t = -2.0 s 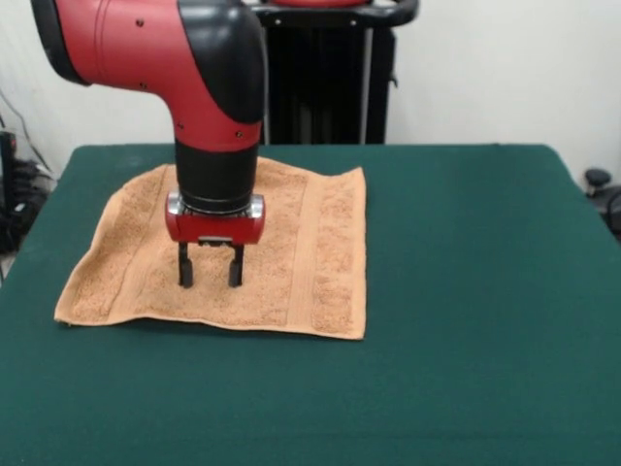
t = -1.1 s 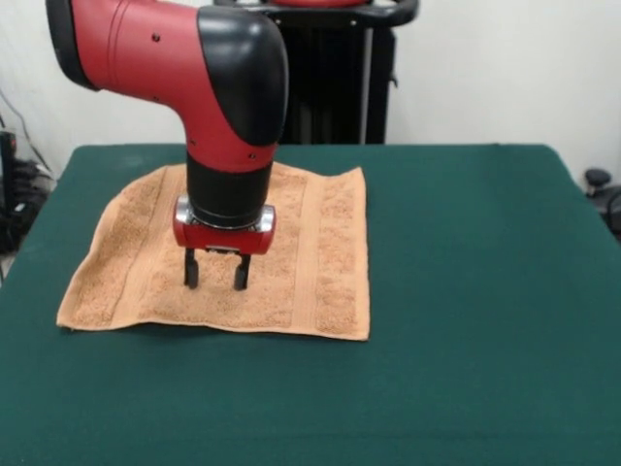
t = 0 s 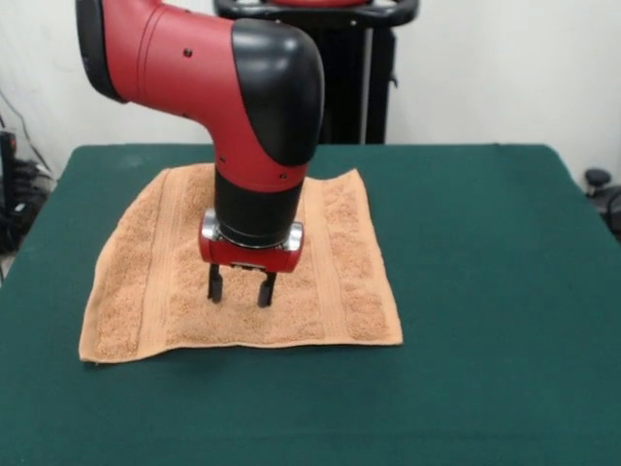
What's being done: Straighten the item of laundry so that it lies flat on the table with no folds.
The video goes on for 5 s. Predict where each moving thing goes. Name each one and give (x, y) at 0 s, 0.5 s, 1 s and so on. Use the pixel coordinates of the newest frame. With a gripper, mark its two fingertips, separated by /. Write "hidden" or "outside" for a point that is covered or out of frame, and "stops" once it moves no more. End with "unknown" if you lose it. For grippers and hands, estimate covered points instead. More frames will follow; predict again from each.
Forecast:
orange towel: (244, 260) (247, 263) (253, 267) (257, 268) (265, 269) stops
gripper: (260, 304)/(224, 299) (266, 308)/(230, 302) (286, 313)/(250, 307) (347, 322)/(310, 315) (388, 315)/(353, 307) (380, 308)/(345, 299) (376, 305)/(342, 296) (382, 310)/(347, 300) (386, 312)/(352, 300) stops

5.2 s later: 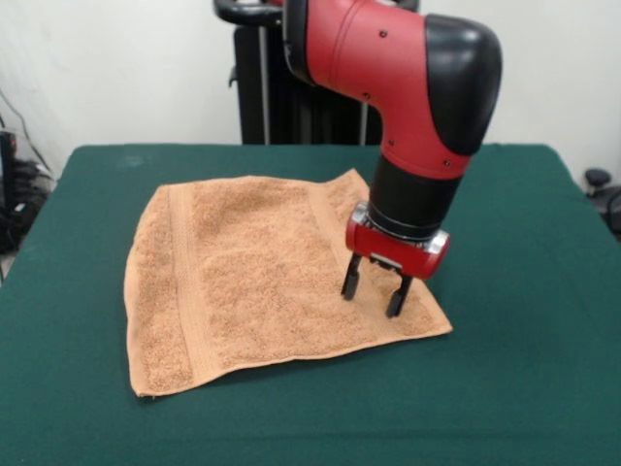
orange towel: (270, 271) (277, 275) (295, 284) (310, 295) (316, 299) stops
gripper: (386, 315)/(353, 300) (393, 318)/(360, 302) (417, 329)/(384, 312) (436, 337)/(402, 319) (443, 342)/(409, 323) (443, 342)/(410, 324) (443, 343)/(410, 324) (444, 341)/(410, 322) (449, 320)/(416, 303) (438, 293)/(404, 277) (343, 268)/(314, 253)

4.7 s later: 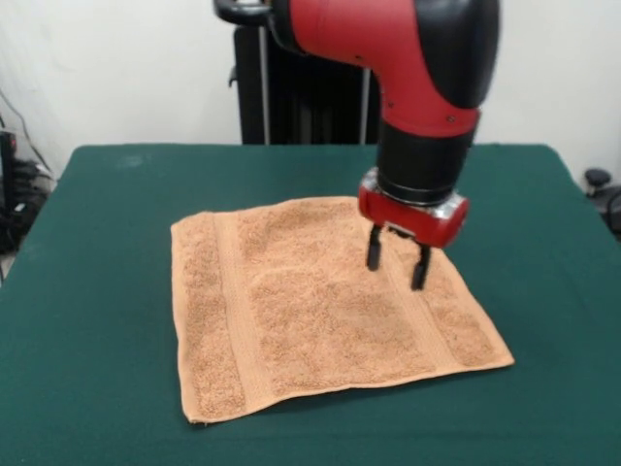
orange towel: (316, 299) (316, 299) (316, 299) (316, 299) (316, 299) (314, 299) (310, 299) (303, 299) stops
gripper: (407, 286)/(375, 270) (315, 255)/(287, 240) (291, 235)/(264, 222) (295, 235)/(266, 224) (290, 234)/(262, 224) (264, 239)/(237, 229) (252, 241)/(224, 232) (238, 243)/(210, 234) (228, 241)/(200, 232) (198, 222)/(167, 212) (164, 194)/(132, 182)

